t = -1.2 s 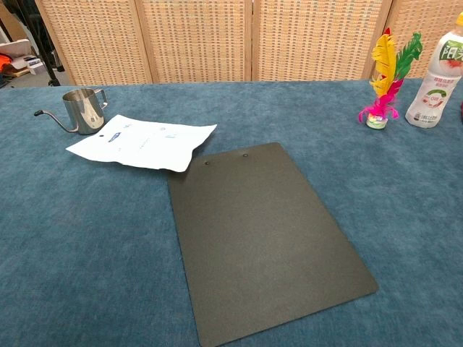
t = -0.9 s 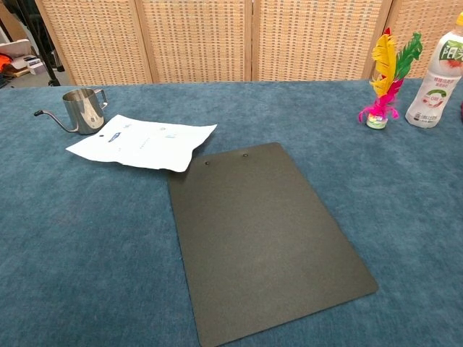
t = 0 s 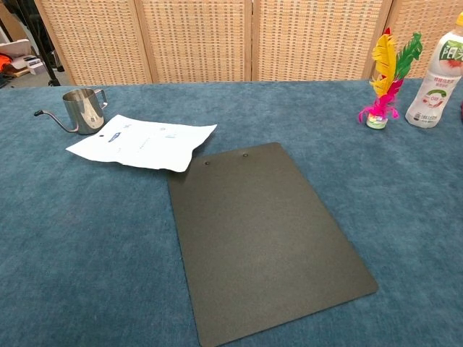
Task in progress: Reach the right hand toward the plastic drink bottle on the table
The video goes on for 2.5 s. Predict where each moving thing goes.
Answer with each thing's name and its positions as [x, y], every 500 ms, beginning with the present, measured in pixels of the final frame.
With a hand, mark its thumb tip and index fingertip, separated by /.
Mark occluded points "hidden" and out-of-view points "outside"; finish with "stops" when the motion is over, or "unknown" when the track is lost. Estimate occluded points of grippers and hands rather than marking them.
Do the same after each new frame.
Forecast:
five-fingered robot hand: outside outside [428, 161]/[394, 85] [396, 132]/[372, 72] [397, 123]/[377, 69] [411, 121]/[394, 68]

